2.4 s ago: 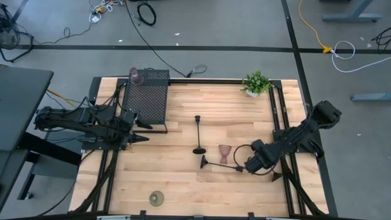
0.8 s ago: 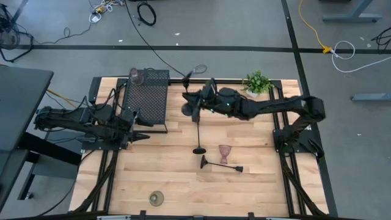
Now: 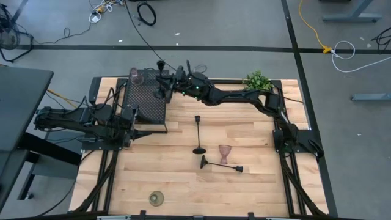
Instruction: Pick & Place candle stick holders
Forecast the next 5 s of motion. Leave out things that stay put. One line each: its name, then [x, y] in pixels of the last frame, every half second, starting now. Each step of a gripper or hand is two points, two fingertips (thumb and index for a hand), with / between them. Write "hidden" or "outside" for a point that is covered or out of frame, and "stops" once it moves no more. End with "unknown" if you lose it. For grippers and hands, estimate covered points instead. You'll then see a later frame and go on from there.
black candlestick holder: [160, 81] [160, 75] [159, 69] [160, 68] [161, 68] [161, 68] [161, 68] [161, 68] [160, 69] stops
robot's right gripper: [156, 77]/[156, 77] [162, 68]/[162, 68] [155, 65]/[155, 65] [156, 65]/[156, 65] [156, 64]/[156, 64] [156, 63]/[156, 63] [157, 65]/[157, 65] [157, 65]/[157, 65] [157, 66]/[157, 65] [155, 67]/[158, 65] [154, 70]/[158, 65]

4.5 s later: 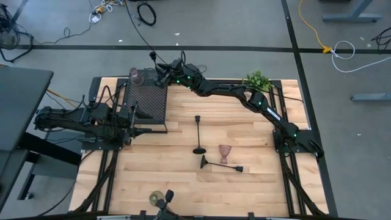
human hand: outside outside [164, 213]/[167, 207] [164, 214]/[167, 208] [165, 215]/[169, 210] [169, 217]/[174, 213] outside outside outside outside outside
robot's right gripper: [155, 67]/[158, 65] [154, 70]/[158, 65] [153, 71]/[158, 66] [153, 72]/[158, 67] [152, 74]/[157, 68] [157, 75]/[162, 69] [171, 108]/[173, 100] [205, 156]/[207, 148] [219, 170]/[221, 161] [231, 172]/[233, 164] [228, 173]/[231, 165]

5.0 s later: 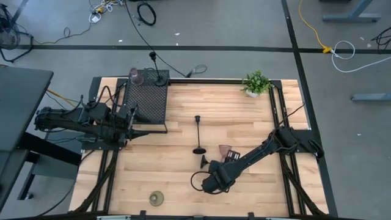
black candlestick holder: [221, 165] [221, 165] [221, 165] [215, 160] [210, 155] [200, 147] [193, 143] [187, 129] [173, 127] [171, 130] [169, 131]
robot's left gripper: [152, 122]/[149, 134] [152, 122]/[149, 134] [152, 123]/[149, 134] [152, 122]/[149, 134] [152, 123]/[149, 134] [152, 122]/[149, 133] [157, 124]/[154, 136] [160, 120]/[163, 130] [165, 124]/[164, 126] [166, 124]/[165, 126] [169, 120]/[167, 122]
robot's right gripper: [228, 173]/[231, 165] [231, 173]/[235, 165] [229, 172]/[232, 166] [235, 168]/[235, 168] [229, 165]/[229, 164] [202, 151]/[202, 151] [198, 148]/[198, 148] [196, 138]/[196, 138] [181, 138]/[181, 138] [178, 141]/[178, 141] [176, 143]/[176, 143]

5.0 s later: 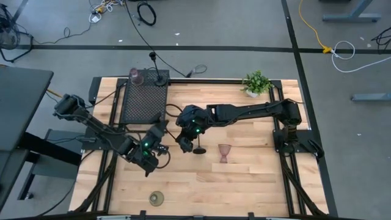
black candlestick holder: [169, 131] [167, 131] [166, 130] [166, 129] [159, 122] [145, 112] [128, 106] [122, 105] [123, 104] [118, 96] [116, 93]
robot's left gripper: [169, 120]/[167, 122] [168, 121]/[168, 121] [166, 118]/[166, 118] [165, 116]/[165, 116] [158, 110]/[158, 110] [148, 107]/[148, 107] [138, 105]/[138, 105] [135, 105]/[135, 105] [133, 104]/[133, 104] [130, 97]/[130, 97] [123, 89]/[123, 89]
robot's right gripper: [176, 143]/[176, 143] [176, 143]/[176, 143] [176, 142]/[176, 140] [181, 142]/[181, 140] [190, 135]/[190, 132] [195, 132]/[196, 129] [194, 140]/[195, 137] [190, 143]/[191, 140] stops

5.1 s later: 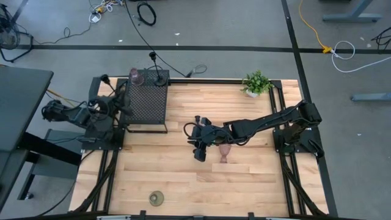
black candlestick holder: [116, 93] [120, 99] [121, 101] [120, 99] [121, 101] [123, 102] [132, 100] [142, 99] [146, 91] [151, 87] [155, 87]
robot's left gripper: [125, 91]/[125, 91] [131, 99]/[131, 99] [133, 102]/[133, 102] [132, 100]/[132, 100] [136, 106]/[136, 106] [135, 103]/[135, 103] [136, 93]/[136, 93] [159, 97]/[159, 97] [158, 93]/[158, 93] [161, 91]/[161, 91] [165, 91]/[165, 91]

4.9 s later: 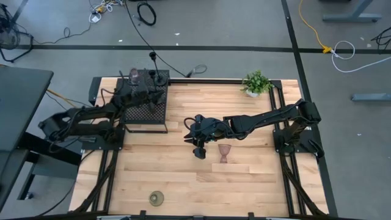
robot's left gripper: [165, 91]/[165, 91] [165, 91]/[165, 91] [165, 91]/[166, 92] [160, 92]/[161, 94] [154, 98]/[155, 101] [152, 94]/[153, 97] [153, 87]/[154, 89] [153, 83]/[154, 84] [156, 82]/[156, 83] [158, 83]/[159, 84] [157, 81]/[159, 85]
robot's right gripper: [184, 142]/[184, 139] [184, 142]/[184, 139] [184, 141]/[184, 139] [185, 142]/[185, 139] [195, 132]/[197, 130] [193, 133]/[195, 131] [192, 130]/[193, 128] stops

